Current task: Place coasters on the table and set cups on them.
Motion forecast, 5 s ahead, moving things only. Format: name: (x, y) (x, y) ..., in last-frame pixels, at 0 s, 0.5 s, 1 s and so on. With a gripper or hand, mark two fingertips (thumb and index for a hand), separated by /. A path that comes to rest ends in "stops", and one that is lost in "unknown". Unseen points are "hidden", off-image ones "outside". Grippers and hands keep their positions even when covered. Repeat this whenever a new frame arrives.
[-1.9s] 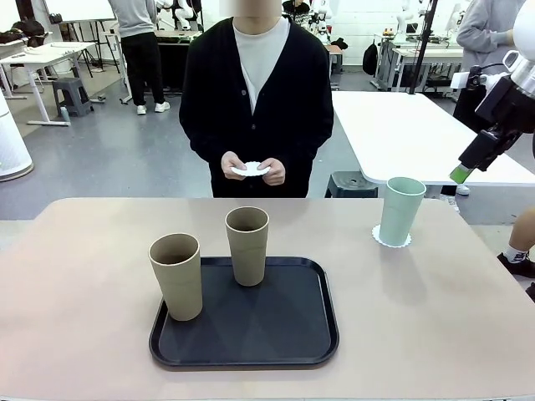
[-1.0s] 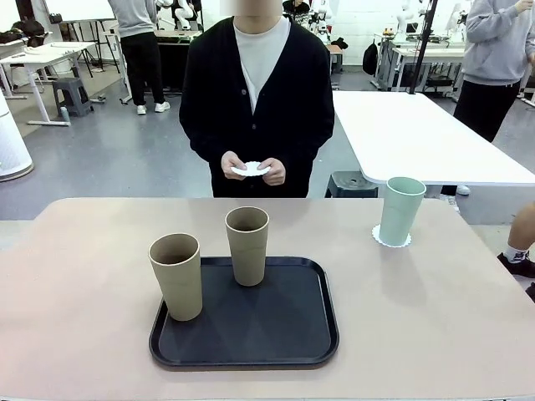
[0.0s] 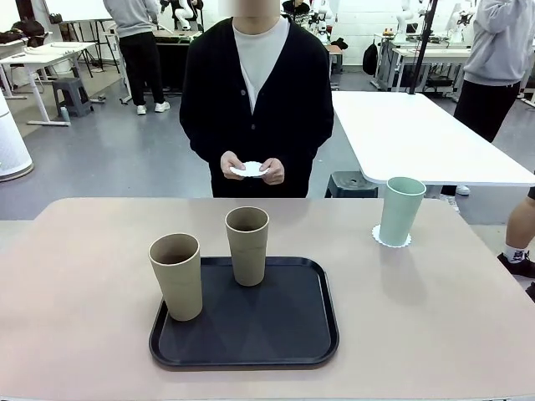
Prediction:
white scalloped coaster: (250, 170) (250, 181) (251, 198) hidden (252, 227) stops
white scalloped coaster: (249, 170) (242, 170) (233, 171) (231, 170) (230, 171) (227, 171) (226, 171) (234, 172) (242, 172) stops
hand on the left: (244, 169)/(243, 177) (233, 171)/(234, 176) (225, 171)/(226, 175) (222, 170)/(223, 175) (222, 170)/(223, 176) (221, 170)/(221, 177) (221, 170)/(221, 178) (229, 170)/(229, 178) (237, 171)/(237, 179) stops
hand on the right: (260, 170)/(261, 176) (258, 182)/(259, 187) (260, 206)/(263, 212) (260, 211)/(261, 214) (253, 194)/(249, 193) (241, 181)/(243, 184) (233, 170)/(239, 177) (241, 170)/(247, 177) (249, 170)/(254, 177) stops
robot's right gripper: outside outside outside outside outside outside outside outside (425, 132)/(422, 142) (381, 184)/(375, 197) (380, 182)/(374, 195)

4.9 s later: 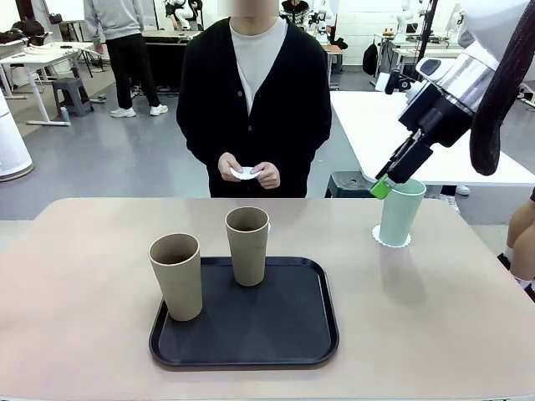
robot's right gripper: (381, 182)/(376, 195) (342, 183)/(345, 207) (297, 202)/(299, 230) (300, 215)/(300, 243) (291, 228)/(292, 254) (292, 225)/(292, 251) (290, 228)/(290, 253) (281, 238)/(280, 262) (269, 241)/(268, 266) (263, 244)/(261, 269) (259, 245)/(258, 269)

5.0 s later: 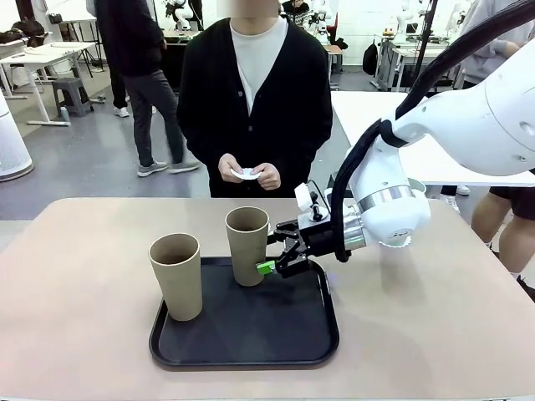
brown cup: (247, 246) (243, 245) (242, 245) (239, 244) (237, 243) (234, 242) (235, 225) (235, 199) (235, 176) (239, 173) (248, 161)
robot's right gripper: (259, 245)/(258, 269) (249, 243)/(249, 268) (246, 244)/(245, 268) (240, 242)/(238, 264) (234, 243)/(232, 264) (224, 251)/(224, 255) (228, 237)/(227, 256) (228, 195)/(227, 216) (227, 179)/(225, 201) (229, 180)/(227, 202) (244, 166)/(240, 182)

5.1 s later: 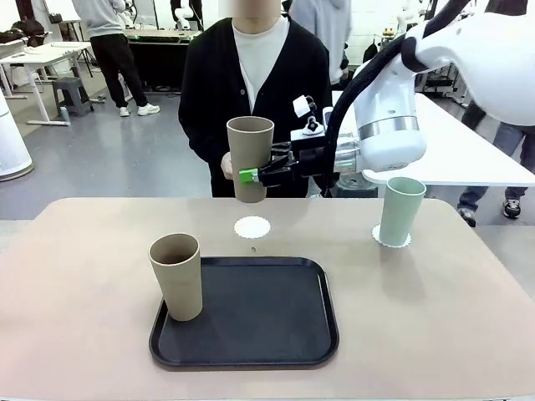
brown cup: (250, 158) (248, 148) (248, 150) (250, 159) (253, 165) (251, 170) (251, 179) (248, 180) (250, 186) (251, 193) (251, 196)
robot's right gripper: (244, 163)/(240, 177) (244, 152)/(238, 163) (243, 153)/(238, 163) (242, 164)/(243, 177) (244, 168)/(248, 182) (243, 172)/(247, 185) (243, 182)/(247, 194) (241, 182)/(245, 195) (242, 189)/(246, 201) (241, 196)/(249, 209) (240, 198)/(248, 211)

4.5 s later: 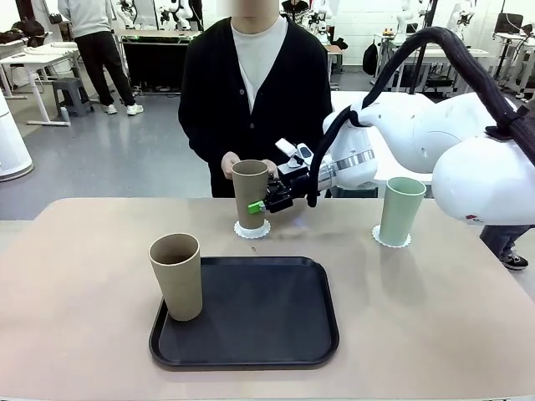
robot's right gripper: (241, 196)/(249, 209) (240, 198)/(248, 211) (241, 201)/(248, 213) (244, 201)/(252, 215) (244, 202)/(254, 217) (247, 201)/(258, 215) (250, 201)/(261, 214) (260, 195)/(270, 208) (291, 173)/(295, 185) (323, 149)/(310, 161) (353, 169)/(321, 182)

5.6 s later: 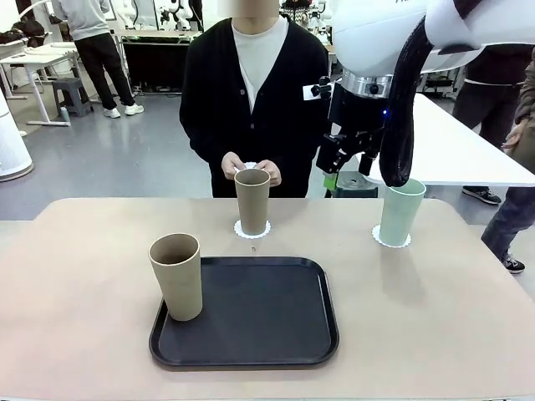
white scalloped coaster: (250, 170) (250, 170) (250, 170) (250, 170) (250, 170) (249, 170) (248, 170) (172, 203) (110, 233) (99, 241) (99, 241)
hand on the left: (245, 169)/(243, 177) (245, 169)/(243, 177) (245, 169)/(243, 177) (245, 169)/(243, 177) (245, 170)/(243, 177) (243, 169)/(241, 176) (240, 169)/(239, 175) (165, 198)/(157, 199) (104, 226)/(91, 223) (109, 232)/(95, 228) (188, 195)/(184, 201)
hand on the right: (255, 168)/(260, 176) (255, 168)/(260, 176) (256, 168)/(261, 176) (256, 168)/(261, 176) (257, 169)/(261, 176) (257, 168)/(261, 176) (257, 168)/(261, 176) (249, 157)/(246, 167) (243, 149)/(235, 160) (238, 152)/(232, 163) (229, 160)/(229, 170)
robot's right gripper: (363, 174)/(330, 187) (362, 174)/(329, 186) (382, 175)/(345, 179) (440, 184)/(421, 159) (486, 214)/(490, 186) (513, 233)/(516, 198) stops

